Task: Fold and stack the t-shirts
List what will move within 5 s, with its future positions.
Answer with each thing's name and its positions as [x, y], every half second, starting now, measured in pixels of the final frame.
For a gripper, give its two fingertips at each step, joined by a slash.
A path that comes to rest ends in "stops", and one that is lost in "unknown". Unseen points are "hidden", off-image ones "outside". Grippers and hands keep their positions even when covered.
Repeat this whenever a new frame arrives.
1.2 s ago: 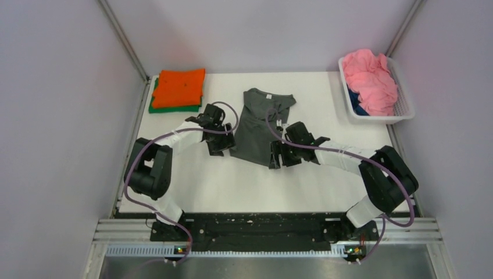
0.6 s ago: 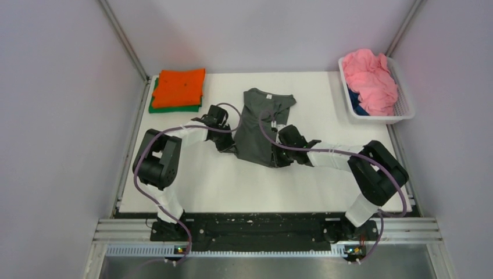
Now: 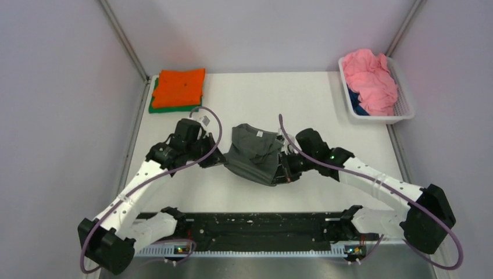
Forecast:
dark grey t-shirt: [254, 154] [254, 149] [256, 144] [256, 144] [257, 145] [260, 147] [261, 149] [258, 142] [235, 110] [204, 96] [196, 80]
robot's left gripper: [227, 161]/[227, 161] [235, 128]/[235, 128] [237, 120]/[245, 118] [229, 131]/[247, 128] [239, 137]/[251, 136] [247, 139]/[247, 139] [244, 145]/[244, 145] [244, 140]/[244, 140] [224, 98]/[224, 98] [195, 82]/[195, 82] [191, 69]/[191, 69]
robot's right gripper: [271, 182]/[271, 182] [279, 151]/[280, 151] [280, 134]/[285, 135] [284, 131]/[302, 133] [293, 141]/[312, 142] [288, 141]/[306, 141] [264, 133]/[276, 136] [272, 120]/[286, 123] [282, 101]/[298, 102] [292, 106]/[312, 107] [294, 110]/[313, 111]

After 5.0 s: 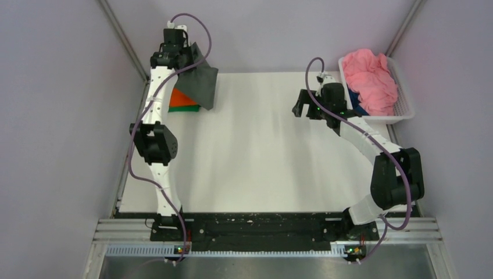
dark grey t-shirt: [196, 79] [185, 72] [183, 78] [184, 79] [183, 82] [180, 83] stops
robot's left gripper: [191, 68]/[191, 68] [180, 58]/[180, 58] [179, 64]/[179, 64] [172, 65]/[172, 65] [169, 69]/[170, 69] [150, 71]/[169, 66] [167, 88]/[185, 83] [166, 96]/[184, 90] [167, 80]/[185, 73] [175, 102]/[195, 93] [190, 140]/[208, 130]
robot's right gripper: [294, 110]/[313, 111] [294, 109]/[314, 111] [294, 112]/[314, 114] [295, 116]/[315, 119] [296, 121]/[316, 123] [295, 121]/[315, 123] [293, 122]/[313, 124] [293, 122]/[313, 124] [293, 123]/[313, 125] [306, 122]/[328, 125] [315, 136]/[337, 141]

